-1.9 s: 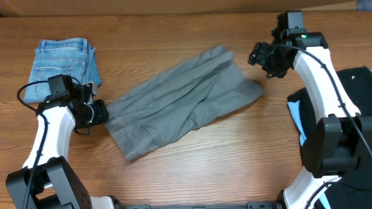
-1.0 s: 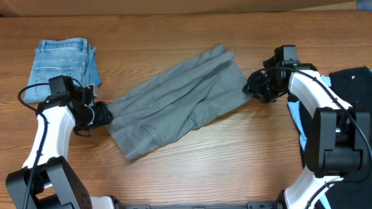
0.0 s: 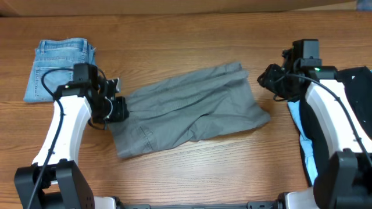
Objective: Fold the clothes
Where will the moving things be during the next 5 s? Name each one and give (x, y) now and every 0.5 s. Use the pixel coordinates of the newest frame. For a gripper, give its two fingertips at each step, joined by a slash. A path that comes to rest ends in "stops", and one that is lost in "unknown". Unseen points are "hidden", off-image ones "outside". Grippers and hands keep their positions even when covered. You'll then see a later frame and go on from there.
grey shorts: (187, 110) (187, 110) (188, 109) (189, 109) (196, 110) (203, 110) stops
robot's left gripper: (124, 117)/(127, 117) (124, 119)/(128, 118) (135, 115)/(141, 115) (145, 113)/(147, 114) (140, 119)/(141, 119) (140, 120)/(141, 121) (140, 121)/(142, 121) (149, 94)/(155, 95) (167, 96)/(174, 99) (171, 99)/(171, 99) (162, 86)/(162, 86)
robot's right gripper: (257, 81)/(264, 85) (221, 69)/(222, 70) (227, 75)/(231, 79) (233, 107)/(245, 113) (244, 122)/(262, 132) (258, 126)/(258, 126) (274, 117)/(289, 126) (255, 117)/(270, 127) (248, 129)/(254, 133) (250, 131)/(252, 133) (263, 140)/(263, 141)

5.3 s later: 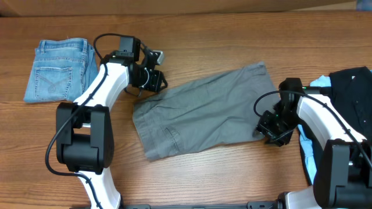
robot's left gripper: (161, 84)/(168, 86) (175, 96)/(181, 100) (179, 92)/(186, 97) (184, 100)/(184, 100) (181, 93)/(181, 93) (176, 87)/(176, 87) (164, 83)/(174, 86) (149, 98)/(159, 100) (151, 105)/(159, 107) (154, 116)/(155, 116) (151, 113)/(151, 113)
robot's right gripper: (253, 136)/(264, 143) (243, 128)/(255, 137) (242, 130)/(254, 140) (245, 132)/(251, 136) (248, 138)/(249, 139) (256, 149)/(257, 150) (243, 141)/(254, 149) (226, 134)/(237, 143) (213, 141)/(224, 150) (217, 147)/(224, 153) (229, 156)/(229, 156)

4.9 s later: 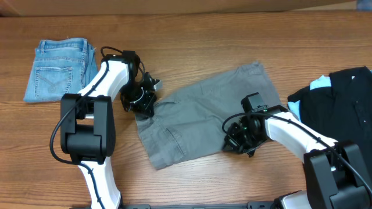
grey shorts: (207, 114) (206, 117) (206, 117) (206, 117) (200, 118) (183, 119) (173, 116) stops
robot's left gripper: (151, 114)/(151, 114) (146, 113)/(152, 114) (149, 89)/(153, 90) (172, 109)/(173, 109) (158, 133)/(159, 133) (121, 109)/(121, 109) (137, 91)/(140, 91) (131, 97)/(138, 96) (131, 106)/(137, 106) (127, 112)/(137, 111) (129, 124)/(141, 123)
robot's right gripper: (224, 151)/(224, 151) (233, 156)/(246, 164) (233, 125)/(239, 128) (250, 125)/(250, 125) (254, 126)/(254, 126) (251, 116)/(253, 117) (241, 120)/(248, 122) (250, 146)/(251, 146) (241, 91)/(257, 97) (226, 78)/(236, 81) (225, 80)/(234, 83)

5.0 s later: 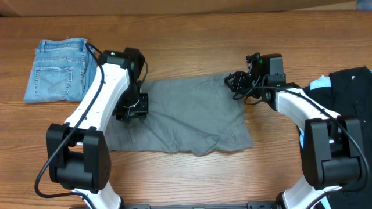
grey shorts: (173, 116) (175, 114) (178, 112) stops
robot's left gripper: (129, 123)/(141, 122) (130, 123)/(142, 122) (130, 124)/(143, 123) (133, 124)/(145, 123) (125, 129)/(138, 128) (110, 130)/(123, 127) (104, 131)/(119, 126) (107, 132)/(121, 129) (102, 132)/(117, 128) (105, 135)/(115, 133) (108, 139)/(117, 137)
robot's right gripper: (225, 80)/(233, 82) (227, 81)/(230, 82) (242, 70)/(242, 70) (244, 78)/(252, 84) (246, 113)/(262, 121) (245, 127)/(252, 130) (243, 130)/(251, 134) (243, 128)/(259, 136) stops

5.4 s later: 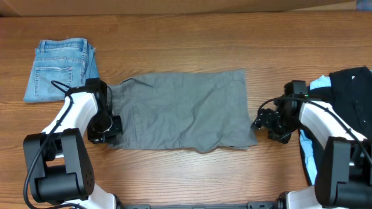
grey shorts: (180, 111) (175, 112) (173, 113) (171, 111) (169, 116) (168, 118) stops
robot's left gripper: (113, 142)/(113, 142) (102, 136)/(102, 136) (102, 136)/(102, 136) (95, 131)/(95, 131) (92, 138)/(92, 138) (82, 125)/(92, 120) (145, 117)/(145, 117) (138, 144)/(138, 144) (130, 132)/(132, 131) (160, 116)/(160, 116) (141, 140)/(142, 140)
robot's right gripper: (252, 127)/(268, 136) (246, 128)/(258, 134) (243, 137)/(244, 138) (249, 139)/(249, 139) (248, 142)/(249, 142) (251, 113)/(257, 115) (224, 114)/(227, 116) (230, 146)/(232, 147) (243, 143)/(245, 144) (214, 110)/(215, 110) (206, 141)/(206, 141)

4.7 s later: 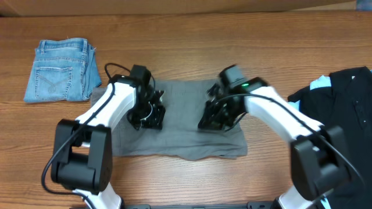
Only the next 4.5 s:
grey shorts: (167, 119) (165, 120) (163, 120) (171, 119) (183, 117) (195, 115) stops
robot's left gripper: (159, 129)/(160, 129) (126, 141)/(126, 141) (117, 121)/(120, 120) (134, 102)/(141, 102) (131, 105)/(142, 105) (122, 105)/(139, 103) (139, 88)/(140, 88) (116, 97)/(121, 96) (114, 106)/(129, 101) (113, 113)/(129, 107)
robot's right gripper: (199, 129)/(200, 129) (214, 142)/(214, 142) (224, 129)/(225, 130) (200, 94)/(200, 94) (227, 99)/(227, 99) (248, 102)/(248, 102) (210, 102)/(210, 102) (199, 111)/(201, 111) (201, 119)/(201, 119) (190, 102)/(192, 102)

